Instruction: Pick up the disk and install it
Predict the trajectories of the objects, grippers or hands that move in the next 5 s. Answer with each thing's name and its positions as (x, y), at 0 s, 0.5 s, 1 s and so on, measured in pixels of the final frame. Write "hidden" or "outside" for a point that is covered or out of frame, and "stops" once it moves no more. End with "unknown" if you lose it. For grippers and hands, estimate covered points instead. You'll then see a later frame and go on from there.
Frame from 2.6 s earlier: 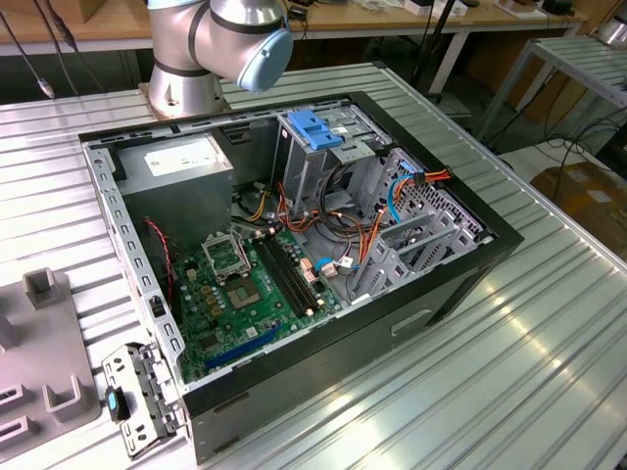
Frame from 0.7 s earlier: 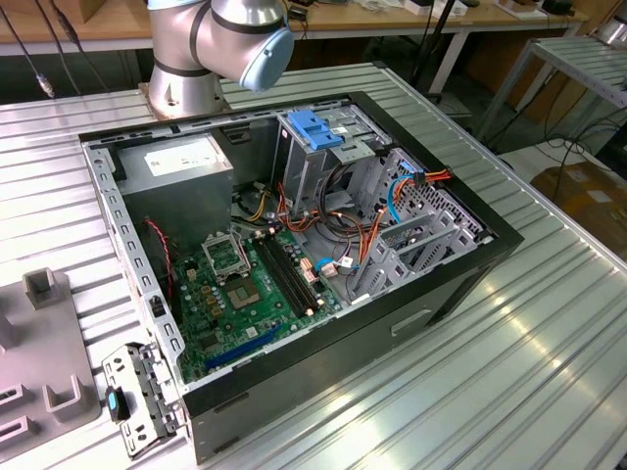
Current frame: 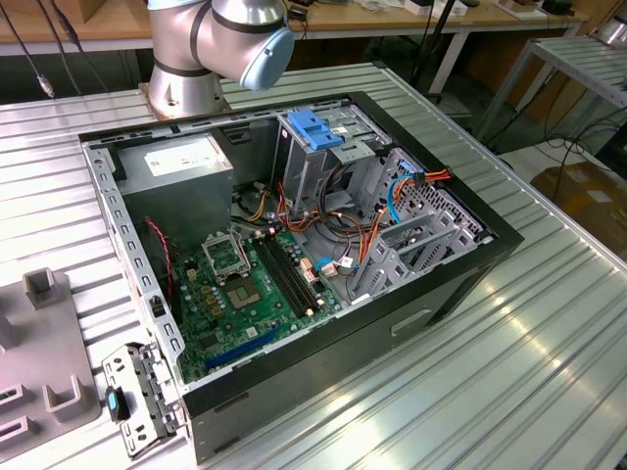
hard disk in blue caddy: hidden hidden hidden hidden hidden (6, 141) (8, 136) (10, 131) (11, 126) (13, 121) (15, 116)

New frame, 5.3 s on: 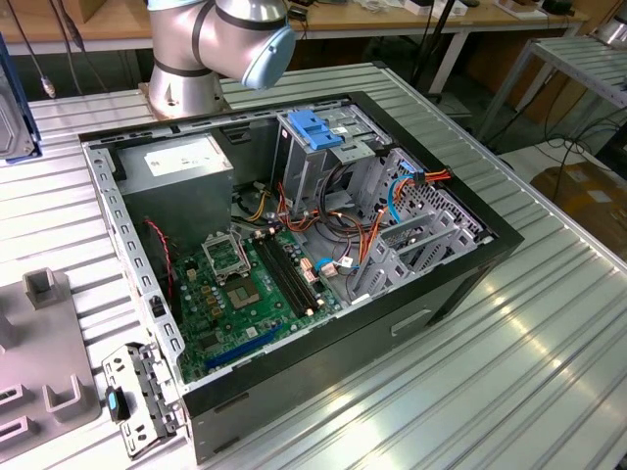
hard disk in blue caddy: (16, 113) (17, 108) (19, 104) (21, 99) (23, 95) (24, 93) (26, 90) (29, 88) (31, 87) stops

